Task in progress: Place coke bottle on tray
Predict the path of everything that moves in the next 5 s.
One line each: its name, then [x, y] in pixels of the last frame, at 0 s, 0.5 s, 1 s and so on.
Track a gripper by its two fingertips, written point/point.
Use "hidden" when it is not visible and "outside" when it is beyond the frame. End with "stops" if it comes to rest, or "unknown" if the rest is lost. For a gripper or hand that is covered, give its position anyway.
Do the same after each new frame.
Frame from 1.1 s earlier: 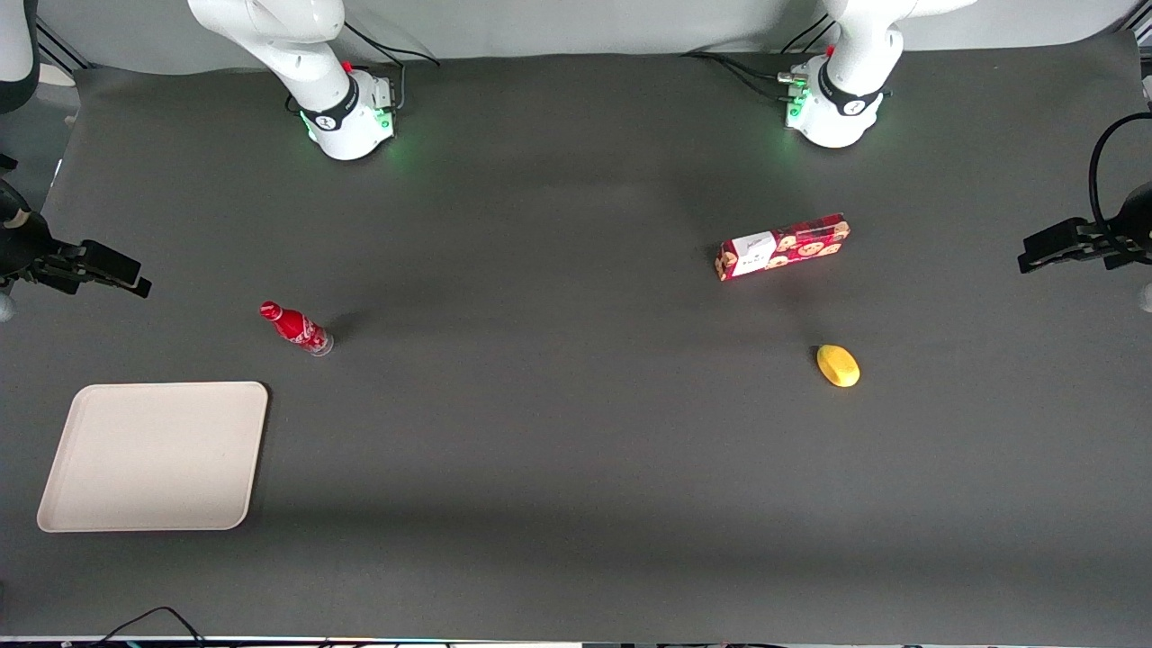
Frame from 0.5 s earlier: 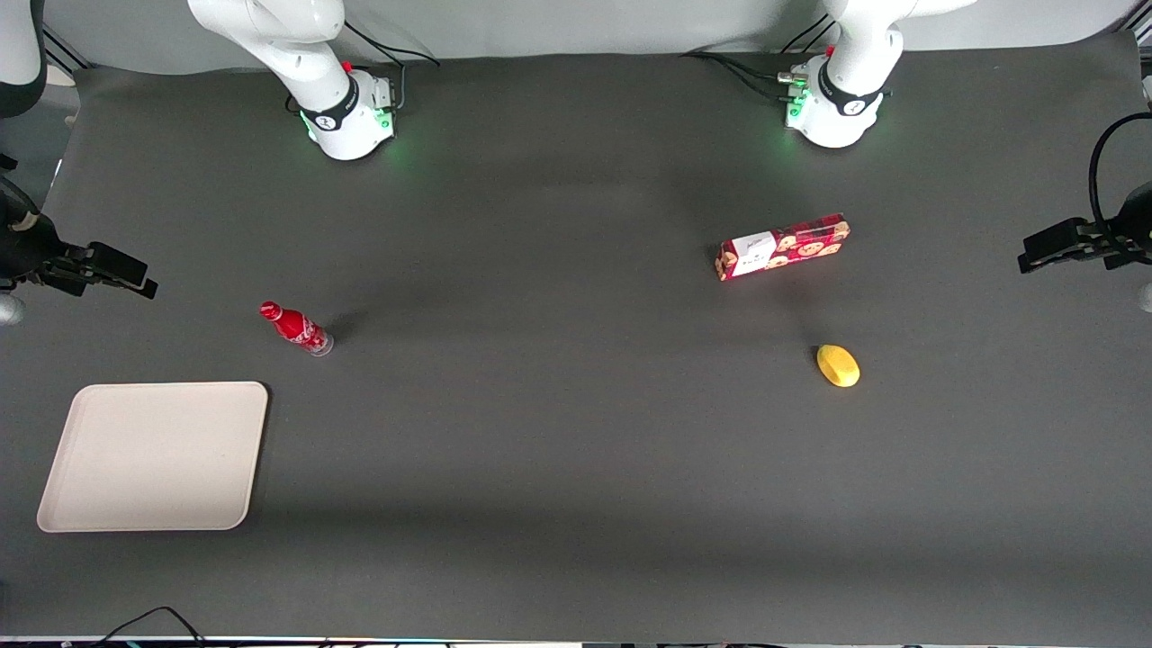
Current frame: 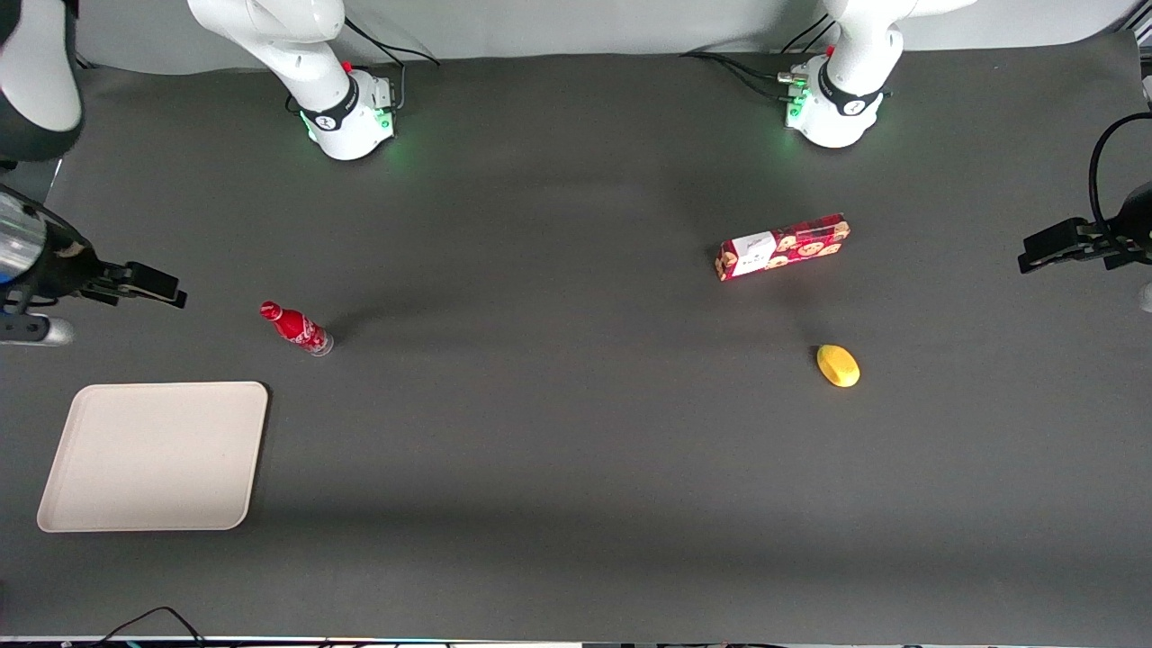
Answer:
red coke bottle: [299, 329] [299, 329] [299, 329] [299, 329] [299, 329] [299, 329] [263, 328] [209, 325] [134, 352] [49, 394] [23, 422]
left gripper: [184, 299]/[176, 283] [229, 306]/[225, 290] [274, 312]/[274, 298] [290, 315]/[292, 300] [289, 315]/[289, 300] [287, 315]/[287, 299] [247, 311]/[246, 295] [189, 306]/[186, 288] outside outside outside

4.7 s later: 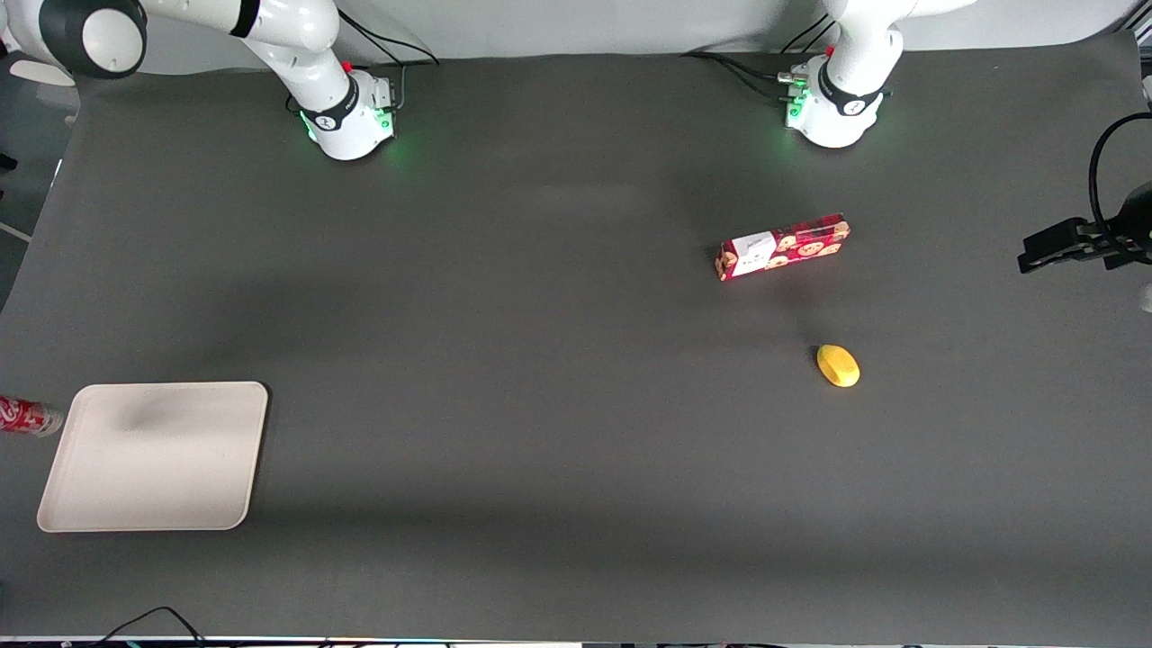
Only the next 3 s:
red coke bottle: [9, 414] [35, 429] [52, 438] stops
left gripper: outside outside [18, 432]/[11, 416] outside outside outside [151, 259]/[142, 236]

